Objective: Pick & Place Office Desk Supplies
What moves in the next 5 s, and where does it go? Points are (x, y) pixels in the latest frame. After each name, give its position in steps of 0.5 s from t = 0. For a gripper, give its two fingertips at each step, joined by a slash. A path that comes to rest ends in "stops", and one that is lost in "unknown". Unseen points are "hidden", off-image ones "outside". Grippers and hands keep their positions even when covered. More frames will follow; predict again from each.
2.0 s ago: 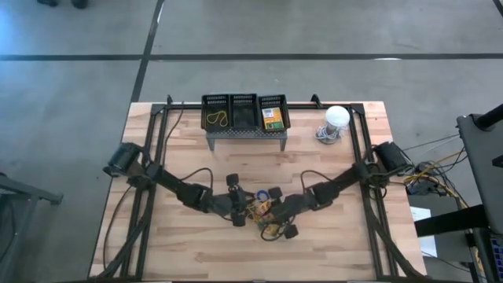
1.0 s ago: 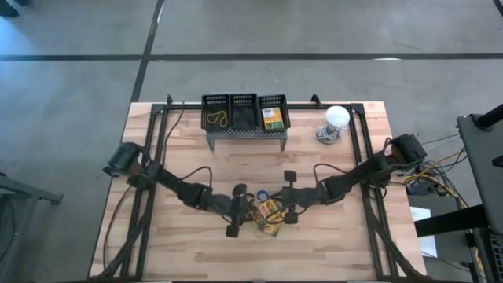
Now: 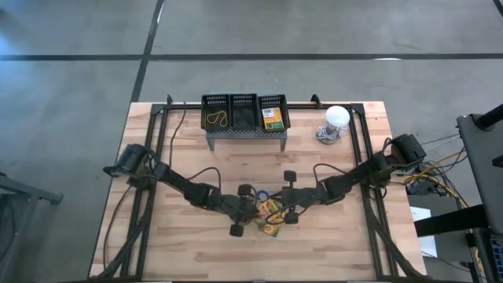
black binder clip: (256, 219) (240, 179) (224, 139) (217, 115) (221, 119) (220, 123) stops
robot's left gripper: (260, 213)/(259, 216) (241, 183)/(241, 183) (216, 131)/(216, 132) (219, 112)/(221, 114) (215, 110)/(220, 114) (224, 123)/(227, 131) (228, 142)/(230, 151) (244, 157)/(245, 166) (248, 174)/(247, 182) (240, 192)/(240, 199) (247, 206)/(246, 212)
robot's right gripper: (270, 197)/(270, 197) (269, 196)/(269, 196) (270, 196)/(270, 196) (270, 196)/(270, 196) (270, 196)/(270, 196) (270, 196)/(270, 196) (270, 196)/(270, 196) (270, 196)/(270, 196) (271, 197)/(271, 197) (271, 202)/(271, 202) (277, 210)/(276, 201)

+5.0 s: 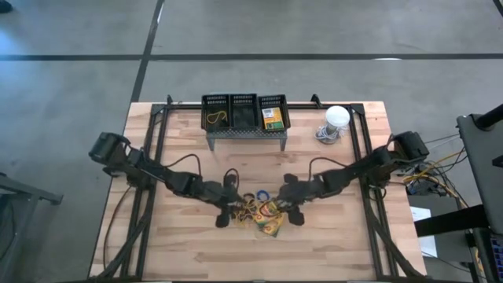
black tape roll: (248, 198) (248, 198) (248, 198) hidden hidden hidden hidden hidden (245, 181) stops
robot's left gripper: (247, 206)/(246, 212) (251, 219)/(251, 220) (254, 222)/(254, 222) (256, 223)/(256, 224) (257, 223)/(257, 224) (256, 214)/(256, 214) (250, 200)/(250, 200) (252, 191)/(252, 191) (255, 207)/(255, 208) (258, 217)/(258, 217) (259, 209)/(259, 209)
robot's right gripper: (277, 210)/(276, 201) (276, 211)/(276, 199) (275, 211)/(274, 200) (273, 208)/(273, 197) (280, 209)/(279, 198) (276, 205)/(274, 192) (281, 188)/(283, 177) (280, 191)/(281, 181) (278, 201)/(277, 190) (280, 210)/(277, 199) (287, 209)/(284, 198)

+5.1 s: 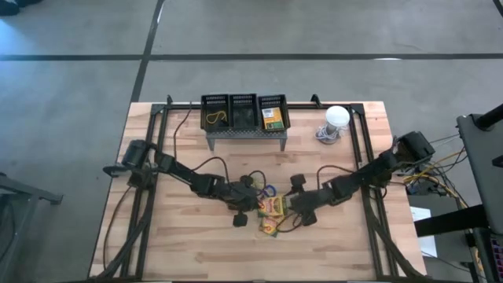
yellow crayon box: (271, 206) (271, 206) (271, 207) (272, 204) (271, 203) (271, 193) (278, 156) (282, 119) (277, 111) (274, 113) (274, 113)
robot's left gripper: (260, 207)/(260, 207) (259, 207)/(259, 207) (259, 207)/(259, 207) (260, 206)/(260, 207) (263, 205)/(262, 206) (265, 198)/(264, 205) (253, 186)/(255, 197) stops
robot's right gripper: (287, 207)/(285, 197) (284, 205)/(282, 194) (281, 210)/(278, 199) (282, 213)/(277, 206) (279, 208)/(278, 206) (277, 196)/(277, 196) (284, 175)/(284, 175) (294, 108)/(294, 108) (280, 108)/(280, 108) (274, 114)/(279, 110) (272, 120)/(277, 111)

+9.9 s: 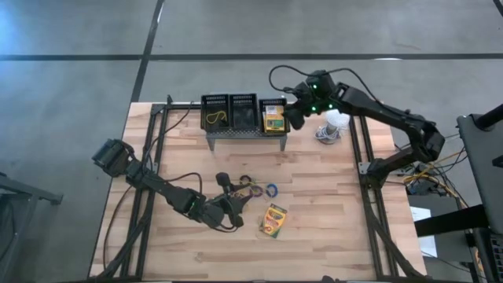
blue tape roll: (271, 190) (271, 190) (271, 190) (271, 190) hidden hidden (281, 180) (276, 183) (268, 185) (266, 186) (261, 198)
robot's left gripper: (250, 185)/(252, 194) (249, 185)/(252, 194) (255, 184)/(257, 193) (254, 178)/(256, 185) (254, 180)/(256, 188) (259, 184)/(260, 192) (265, 178)/(267, 186) (272, 172)/(275, 184) (272, 177)/(273, 184) (272, 181)/(272, 181) (266, 182)/(266, 182)
robot's right gripper: (282, 116)/(285, 111) (276, 138)/(276, 132) (279, 191)/(279, 186) (273, 184)/(276, 177) (271, 186)/(272, 182) (278, 174)/(278, 174) (282, 177)/(282, 176) (276, 181)/(276, 180) (268, 184)/(268, 183) stops

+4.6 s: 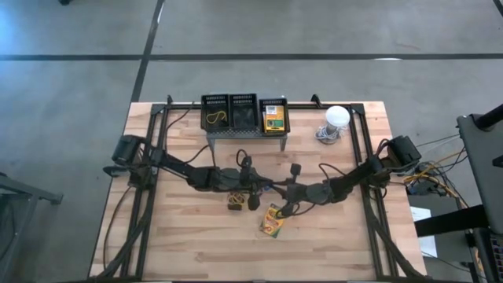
blue tape roll: (266, 186) (260, 201) (254, 216) (252, 222) (252, 222) (251, 222) (250, 191) (249, 141) (246, 116) (247, 123) (247, 123)
robot's left gripper: (272, 181)/(272, 181) (263, 183)/(263, 183) (256, 188)/(256, 188) (246, 220)/(246, 223) (251, 221)/(251, 231) (248, 225)/(248, 226) (250, 221)/(250, 221) (249, 128)/(249, 128) (240, 111)/(244, 115) (249, 145)/(252, 153) (240, 200)/(240, 208)
robot's right gripper: (268, 185)/(268, 184) (266, 186)/(266, 186) (263, 189)/(264, 182) (267, 192)/(266, 186) (270, 192)/(270, 188) (270, 192)/(269, 188) (271, 191)/(271, 188) (272, 189)/(272, 186) (273, 189)/(273, 186) (275, 190)/(275, 187) (274, 202)/(273, 197)

